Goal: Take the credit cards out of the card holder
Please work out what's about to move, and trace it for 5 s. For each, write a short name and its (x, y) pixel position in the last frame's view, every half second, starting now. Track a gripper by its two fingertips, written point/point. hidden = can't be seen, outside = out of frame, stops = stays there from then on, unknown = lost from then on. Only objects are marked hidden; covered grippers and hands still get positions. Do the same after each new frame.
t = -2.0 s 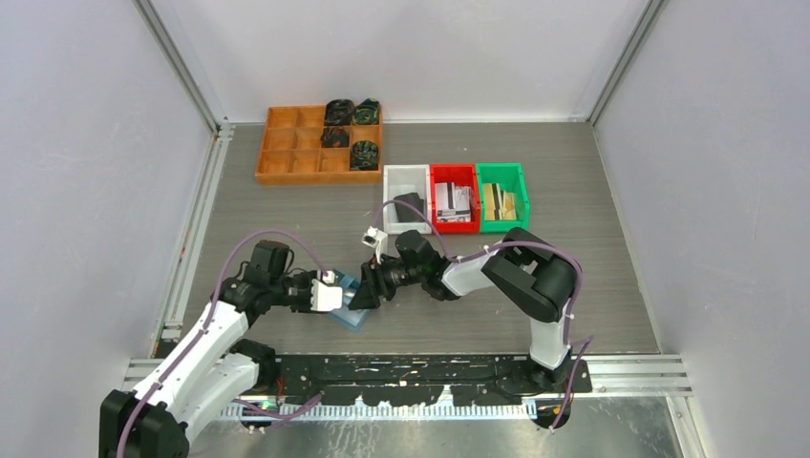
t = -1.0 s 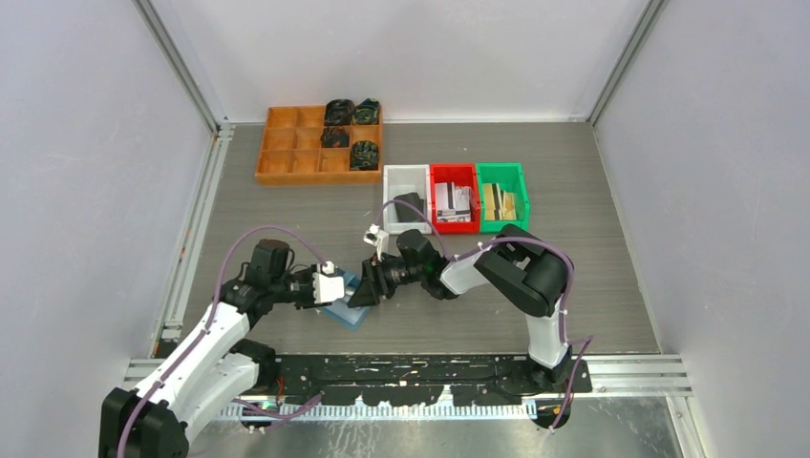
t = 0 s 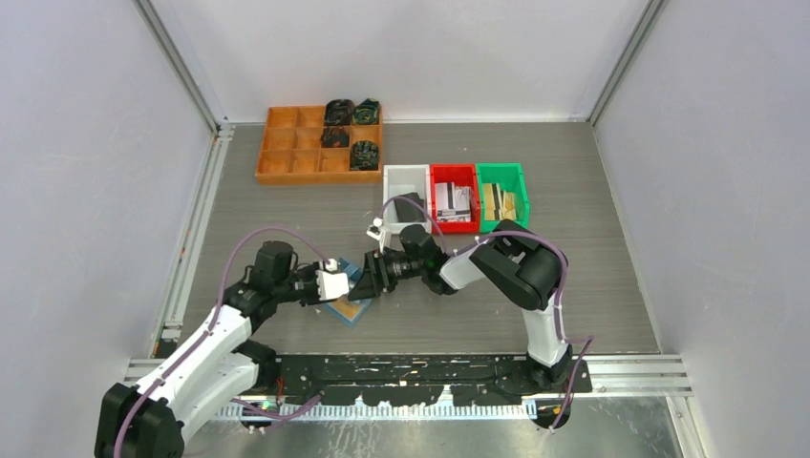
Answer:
blue card holder: (346, 292) (347, 292) (353, 295) (351, 284) (354, 296) (353, 300) (351, 308) (349, 312) (349, 311) (348, 311) (348, 276)
white card with black stripe: hidden hidden (356, 282) (352, 271) (353, 285) (351, 288) (347, 296) (344, 301) (344, 300) (344, 300) (340, 264)
orange card: (346, 305) (343, 302) (348, 307) (347, 299) (356, 314) (356, 317) (357, 325) (353, 330) (354, 328) (353, 328) (357, 291)
robot's left gripper: (335, 275)/(337, 289) (342, 264)/(346, 278) (337, 257)/(344, 273) (336, 251)/(343, 267) (336, 285)/(337, 300) (325, 273)/(329, 290) (323, 278)/(326, 299) (328, 288)/(330, 304) (333, 295)/(335, 304) (341, 297)/(341, 299) (339, 263)/(340, 264)
robot's right gripper: (349, 298)/(357, 293) (347, 296)/(356, 289) (359, 291)/(361, 290) (357, 273)/(358, 270) (359, 294)/(359, 291) (360, 297)/(360, 294) (358, 304)/(357, 300) (352, 308)/(352, 304) (352, 307)/(352, 303) (352, 307)/(352, 303) (359, 264)/(365, 239)

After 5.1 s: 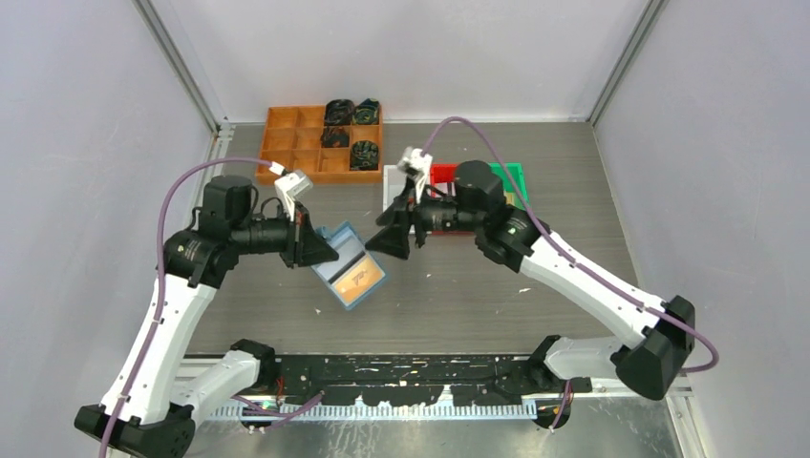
blue card holder: (348, 266) (348, 234) (346, 222) (343, 210) (340, 208) (338, 205) (337, 208) (335, 208) (332, 208) (331, 207) (325, 209)
white card with black stripe: (339, 253) (335, 226) (334, 215) (333, 206) (332, 204) (330, 202) (329, 204) (332, 207) (335, 209) (334, 208) (348, 211)
orange card: (358, 280) (362, 248) (361, 235) (361, 223) (359, 220) (357, 218) (357, 220) (356, 220) (354, 219) (352, 219) (344, 220)
robot's left gripper: (336, 253)/(338, 254) (334, 224)/(335, 224) (329, 212)/(331, 212) (329, 205)/(330, 205) (329, 202)/(330, 202) (325, 201)/(326, 200) (321, 202)/(322, 201) (321, 203)/(322, 202) (316, 202)/(317, 201) stops
robot's right gripper: (366, 244)/(376, 222) (356, 214)/(361, 215) (351, 220)/(353, 224) (348, 225)/(351, 230) (339, 219)/(337, 222) (336, 221)/(336, 221) (336, 221)/(336, 221) (337, 221)/(337, 221) (340, 220)/(340, 221) (335, 210)/(334, 211) (348, 211)/(348, 211)

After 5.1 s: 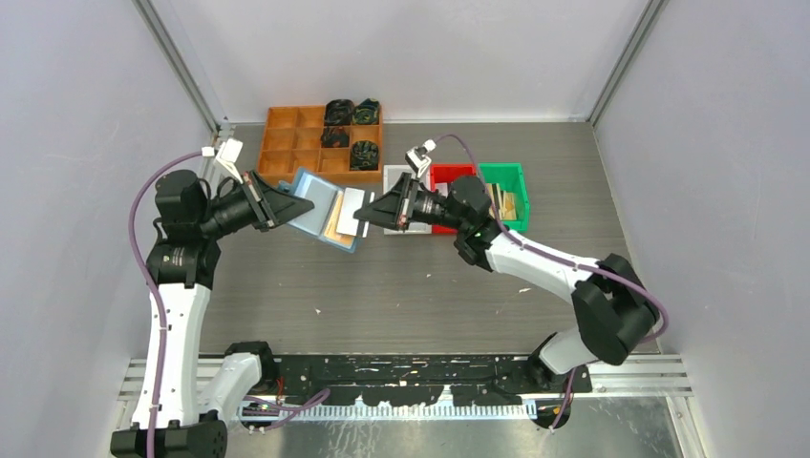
blue card holder: (323, 210) (326, 216) (328, 219) (332, 223) (336, 228) (336, 236) (331, 253) (324, 279) (326, 290) (326, 283) (323, 249)
white card with black stripe: (354, 213) (416, 190) (453, 196) (460, 199) (457, 200) (456, 200) (456, 200) (456, 200) hidden (456, 200) (456, 200)
orange card: (340, 220) (342, 226) (343, 230) (347, 235) (352, 241) (352, 250) (343, 267) (334, 294) (335, 307) (334, 303) (325, 270)
robot's left gripper: (310, 203)/(311, 202) (310, 208)/(311, 208) (310, 211)/(311, 212) (315, 216)/(316, 217) (315, 217)/(316, 218) (315, 223)/(315, 224) (316, 242)/(317, 243) (314, 270)/(314, 272) (317, 276)/(317, 278) (317, 274)/(319, 279) (319, 256)/(327, 267)
robot's right gripper: (356, 213)/(356, 213) (417, 194)/(417, 194) (473, 185)/(473, 185) (459, 184)/(459, 184) (447, 189)/(449, 189) (443, 184)/(458, 186) (385, 196)/(401, 188) (364, 261)/(371, 245) (338, 287)/(342, 270) (330, 285)/(330, 283) (328, 244)/(329, 243)

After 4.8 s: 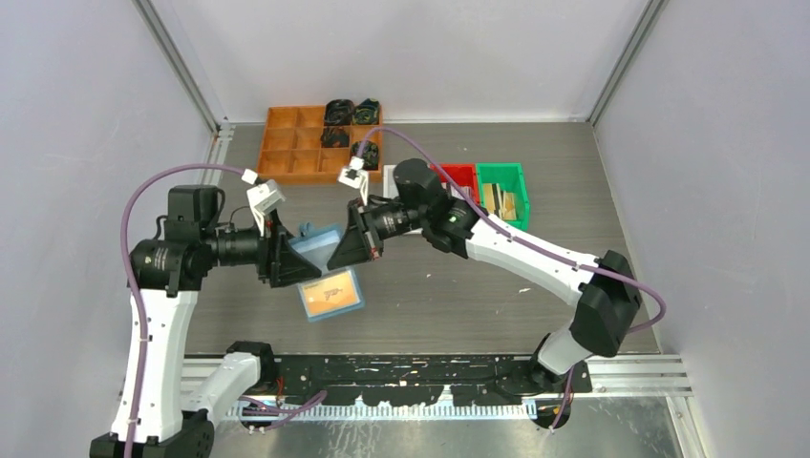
blue card holder: (324, 272) (322, 219) (324, 217) (326, 230) (324, 233) (322, 229) (323, 212) (325, 212) (324, 214) (315, 219) (307, 230)
orange card: (330, 294) (319, 241) (319, 237) (319, 246) (316, 249) (310, 247) (308, 225) (309, 220) (306, 220) (299, 225) (293, 233)
robot's left gripper: (315, 257)/(322, 272) (326, 262)/(329, 265) (329, 260)/(329, 261) (321, 272)/(322, 273) (316, 273)/(316, 275) (313, 268)/(316, 276) (323, 255)/(324, 257) (311, 223)/(313, 223) (312, 223)/(312, 223) (306, 222)/(307, 223) (296, 236)/(298, 237)
robot's right gripper: (329, 262)/(330, 261) (328, 213)/(329, 212) (333, 212)/(336, 209) (343, 218)/(342, 216) (341, 234)/(343, 228) (335, 228)/(336, 227) (338, 220)/(339, 219) (342, 219)/(342, 219) (342, 215)/(342, 215) (374, 185)/(384, 187) (335, 217)/(345, 216)

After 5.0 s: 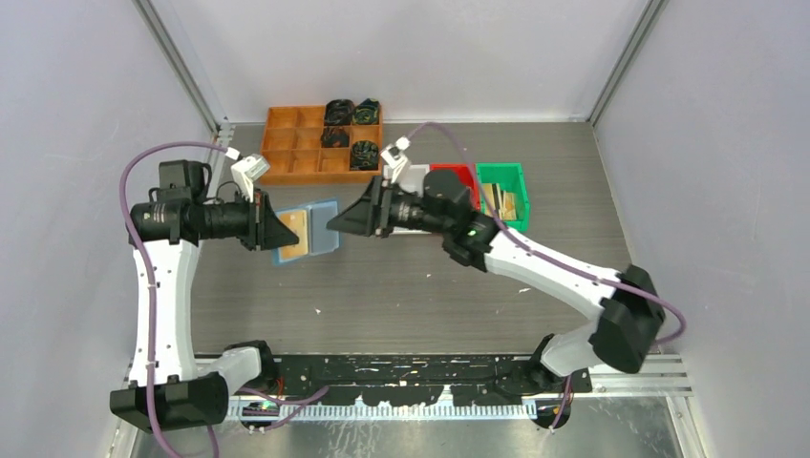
blue card holder: (306, 232) (310, 240) (311, 235) (313, 232) (314, 229) (313, 227) (310, 224) (312, 223) (311, 221) (315, 212) (313, 210)
orange card: (292, 234) (296, 242) (297, 235) (298, 230) (303, 226) (309, 221) (311, 218) (311, 216) (328, 215) (329, 205) (324, 206)
robot's left gripper: (296, 236)/(298, 237) (300, 244)/(302, 245) (305, 238)/(306, 239) (306, 231)/(307, 232) (308, 229)/(309, 229) (309, 227)/(311, 228) (311, 224)/(311, 224) (309, 222)/(309, 223) (307, 222)/(308, 222) (310, 210)/(311, 210) (309, 211)/(311, 210)
robot's right gripper: (329, 222)/(340, 222) (313, 231)/(319, 234) (308, 230)/(310, 233) (306, 227)/(306, 227) (311, 223)/(311, 223) (320, 219)/(320, 220) (321, 217)/(322, 220) (319, 214)/(319, 214) (337, 214)/(337, 214) (339, 206)/(339, 207) (323, 210)/(323, 210)

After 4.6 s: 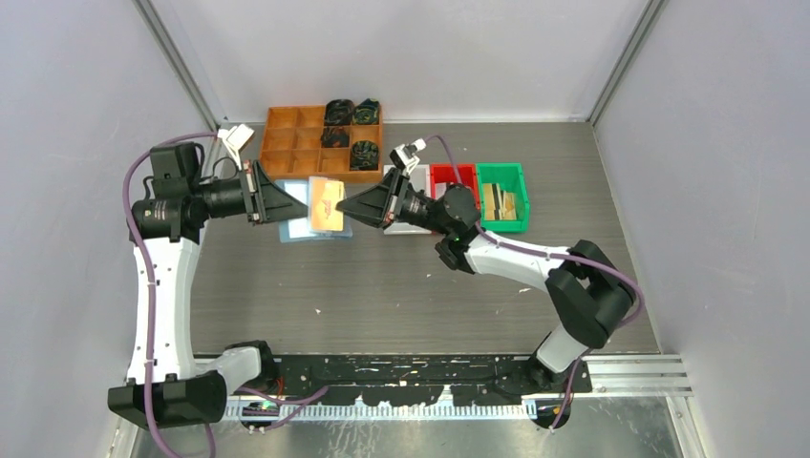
blue card holder: (315, 210) (313, 210) (311, 210) (307, 209) (310, 209) (309, 207) (309, 205) (309, 200) (309, 197) (306, 213) (308, 229)
orange card: (327, 204) (323, 206) (320, 209) (320, 210) (321, 209) (329, 207) (348, 201) (372, 199) (445, 176) (507, 198) (506, 200)
robot's left gripper: (310, 210)/(311, 209) (309, 210)/(310, 210) (307, 206)/(308, 206) (306, 204)/(306, 204) (306, 204)/(306, 204) (305, 203)/(305, 203) (304, 200)/(304, 200) (303, 194)/(303, 195) (299, 193)/(300, 194) (300, 211)/(300, 212) (300, 227)/(301, 228)
robot's right gripper: (337, 205)/(336, 207) (323, 209)/(323, 209) (328, 206)/(328, 206) (328, 208)/(328, 208) (331, 208)/(330, 208) (340, 204)/(339, 204) (353, 200)/(353, 200) (377, 198)/(377, 198) (453, 174)/(453, 175) (514, 193)/(515, 193) (513, 190)/(513, 190)

